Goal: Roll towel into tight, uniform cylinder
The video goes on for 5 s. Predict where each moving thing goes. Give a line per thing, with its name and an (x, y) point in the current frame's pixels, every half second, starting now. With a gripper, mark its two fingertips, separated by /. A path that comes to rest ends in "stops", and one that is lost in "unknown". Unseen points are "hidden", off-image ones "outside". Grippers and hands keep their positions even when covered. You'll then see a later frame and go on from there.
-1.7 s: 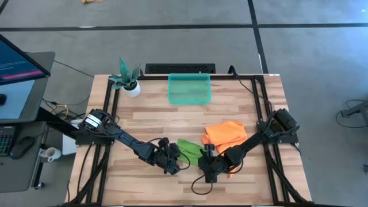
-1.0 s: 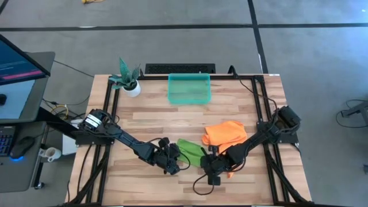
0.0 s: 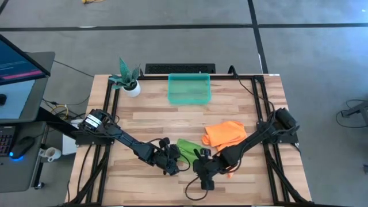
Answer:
green towel: (189, 152) (189, 152) (189, 152) (188, 152) (186, 151) (186, 151) (186, 151) (187, 151) (186, 154) (183, 169) (185, 173)
robot's left gripper: (178, 155)/(178, 156) (178, 155)/(178, 156) (178, 155)/(178, 156) (178, 153)/(179, 156) (170, 148)/(171, 152) (170, 142)/(171, 148) (175, 152)/(174, 159) (175, 146)/(175, 152) (173, 152)/(173, 152) (165, 177)/(165, 177) (165, 178)/(165, 179)
robot's right gripper: (197, 176)/(197, 168) (198, 172)/(197, 163) (199, 165)/(199, 157) (198, 164)/(199, 158) (197, 163)/(197, 161) (197, 163)/(197, 161) (197, 163)/(197, 161) (197, 163)/(197, 161) (198, 167)/(198, 165) (197, 184)/(196, 183) (197, 179)/(197, 179)

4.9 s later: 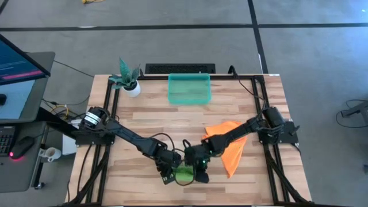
robot's left gripper: (165, 178)/(165, 179) (169, 175)/(169, 175) (170, 171)/(170, 172) (168, 184)/(169, 185) (167, 178)/(167, 179) (167, 176)/(168, 178) (166, 174)/(166, 178) (162, 165)/(162, 169) (166, 168)/(166, 173) (175, 174)/(175, 179) (172, 164)/(172, 169)
robot's right gripper: (197, 182)/(197, 181) (198, 172)/(198, 171) (198, 171)/(198, 171) (201, 180)/(201, 180) (196, 173)/(196, 172) stops

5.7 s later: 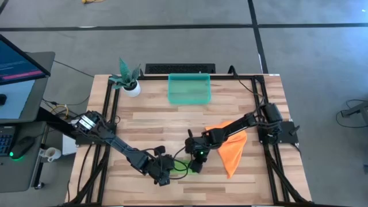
robot's left gripper: (169, 164)/(170, 168) (171, 161)/(172, 166) (171, 161)/(172, 165) (171, 161)/(172, 165) (171, 161)/(173, 165) (171, 161)/(173, 165) (171, 161)/(173, 166) (172, 161)/(173, 165) (171, 161)/(173, 165) (171, 160)/(173, 166) (158, 158)/(158, 164)
robot's right gripper: (193, 172)/(196, 167) (195, 162)/(197, 156) (193, 171)/(192, 163) (187, 171)/(187, 166) (191, 166)/(191, 166) (193, 167)/(193, 166) (188, 161)/(188, 160) stops

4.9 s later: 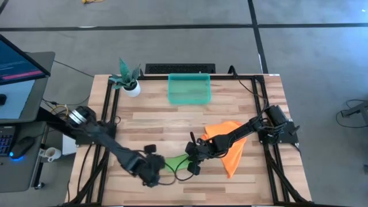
robot's left gripper: (161, 162)/(162, 168) (165, 161)/(166, 167) (171, 159)/(172, 167) (171, 157)/(173, 166) (170, 160)/(172, 169) (170, 164)/(173, 172) (170, 165)/(171, 169) (170, 165)/(171, 167) stops
robot's right gripper: (190, 160)/(190, 159) (189, 160)/(189, 159) (188, 160)/(189, 159) (188, 160)/(188, 159) (188, 160)/(188, 159) (188, 160)/(188, 159) (188, 159)/(188, 159) (188, 159)/(188, 159) (187, 161)/(188, 159) (187, 162)/(189, 157) (198, 152)/(199, 146)

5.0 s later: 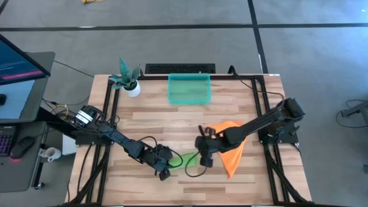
green towel: (181, 162) (181, 162) (181, 162) (181, 162) (182, 159) (184, 155) (186, 151) (188, 129) (188, 121) (188, 112) (191, 94)
orange towel: (227, 143) (227, 143) (227, 143) (227, 143) (227, 143) (227, 143) (228, 143) (228, 141) (227, 137) (226, 135) (225, 134)
robot's left gripper: (169, 166)/(169, 167) (169, 166)/(169, 167) (169, 166)/(169, 167) (169, 166)/(169, 167) (169, 166)/(169, 167) (171, 160)/(171, 162) (175, 150)/(175, 151) (177, 127)/(177, 129) (177, 114)/(177, 116) (176, 108)/(176, 109) (180, 89)/(180, 90)
robot's right gripper: (198, 152)/(199, 146) (204, 153)/(205, 149) (194, 153)/(195, 149) (190, 158)/(192, 151) (190, 166)/(192, 160) (193, 165)/(193, 165) (194, 153)/(194, 153) (195, 132)/(195, 132) (192, 128)/(192, 128) (191, 122)/(192, 121) (193, 97)/(193, 97)

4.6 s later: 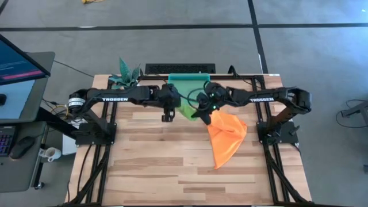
green towel: (188, 110) (192, 90) (191, 90) (191, 93) (192, 94) (192, 95) (193, 97) (194, 99) (193, 101) (192, 100) (191, 98)
robot's left gripper: (176, 104)/(176, 106) (180, 89)/(180, 90) (179, 90)/(179, 92) (179, 95)/(179, 97) (178, 93)/(178, 97) (178, 85)/(179, 89) (179, 93)/(179, 97) (183, 99)/(183, 102) (181, 107)/(181, 110) (176, 104)/(176, 108) (174, 104)/(175, 108)
robot's right gripper: (191, 116)/(191, 116) (194, 95)/(195, 94) (197, 95)/(197, 94) (198, 97)/(198, 97) (199, 98)/(199, 97) (200, 100)/(200, 99) (201, 102)/(201, 99) (202, 104)/(204, 98) (206, 106)/(206, 100) (200, 115)/(201, 109) (201, 106)/(202, 104)

